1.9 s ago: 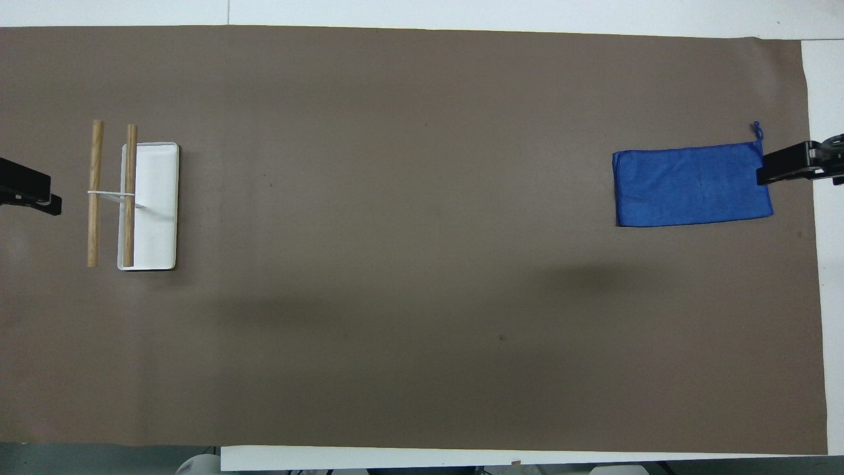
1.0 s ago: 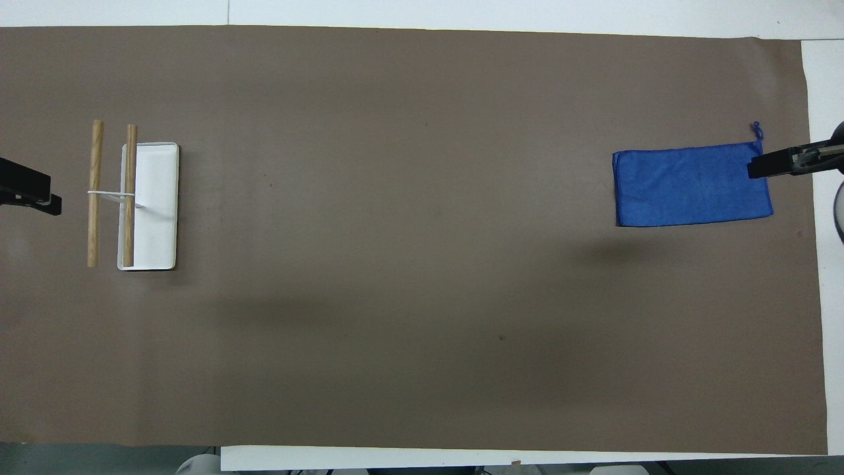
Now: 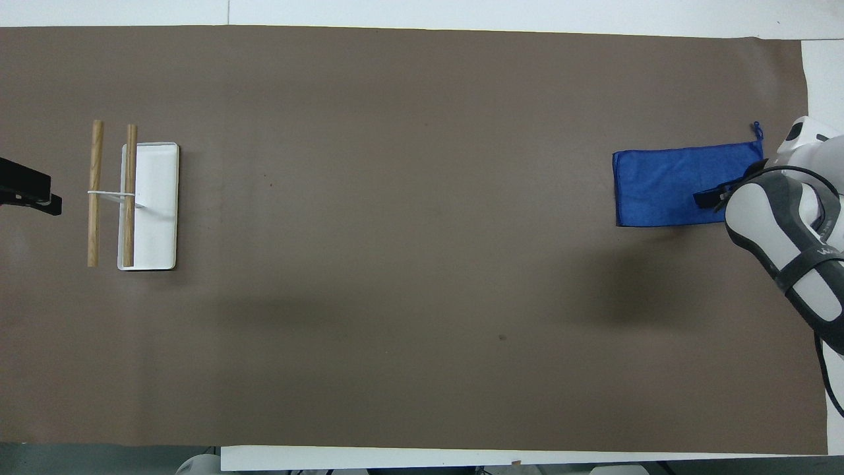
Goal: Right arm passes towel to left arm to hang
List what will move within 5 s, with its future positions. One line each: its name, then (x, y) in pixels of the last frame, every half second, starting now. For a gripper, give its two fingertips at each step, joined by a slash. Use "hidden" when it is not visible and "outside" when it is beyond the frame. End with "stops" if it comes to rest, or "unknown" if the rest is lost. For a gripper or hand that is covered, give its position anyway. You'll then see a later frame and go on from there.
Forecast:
blue towel: (692, 185) (692, 185) (687, 186) (673, 190) (632, 207) (516, 233) (370, 234) (314, 237) (297, 241) stops
robot's left gripper: (51, 203)/outside (51, 203)/outside (51, 203)/outside (51, 203)/outside (51, 203)/outside (51, 203)/outside (58, 201)/outside (147, 156)/(125, 218) (220, 177)/(221, 241) (248, 202)/(252, 263) (263, 207)/(267, 236)
robot's right gripper: (737, 182)/(695, 197) (729, 180)/(693, 194) (722, 184)/(694, 194) (706, 193)/(703, 194) (666, 198)/(664, 198) (525, 223)/(523, 221) (397, 215)/(395, 212) (331, 219)/(330, 216) (318, 220)/(317, 217) stops

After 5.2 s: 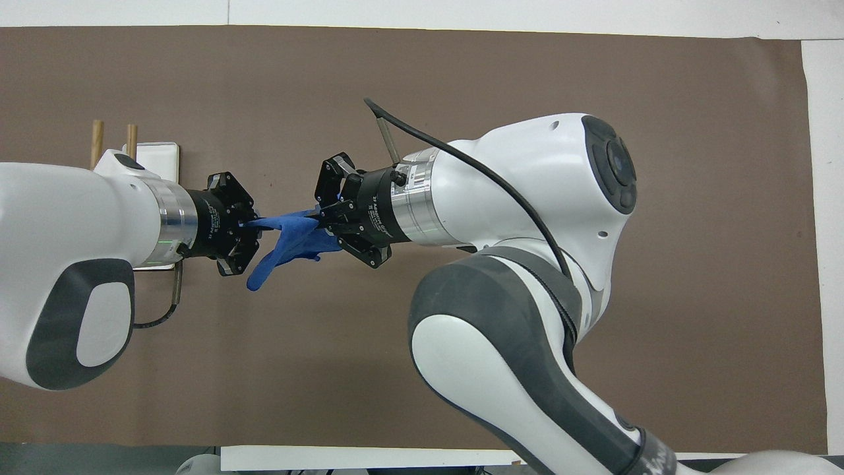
blue towel: (293, 241) (297, 239) (269, 222) (207, 208) (155, 196) (127, 174) (109, 163) (109, 170) (113, 178) (120, 181) (129, 182)
robot's left gripper: (265, 218)/(266, 224) (265, 220)/(266, 222) (257, 208)/(257, 210) (172, 182)/(172, 184) (109, 163)/(108, 165) (64, 126)/(63, 127) (15, 115)/(15, 117) (35, 137)/(34, 139) (23, 160)/(22, 162) (15, 154)/outside (1, 158)/outside
robot's right gripper: (314, 221)/(312, 218) (314, 221)/(312, 218) (339, 239)/(305, 193) (521, 195)/(467, 178) (717, 161)/(658, 161) (813, 160)/(751, 163) (827, 185)/(762, 181) stops

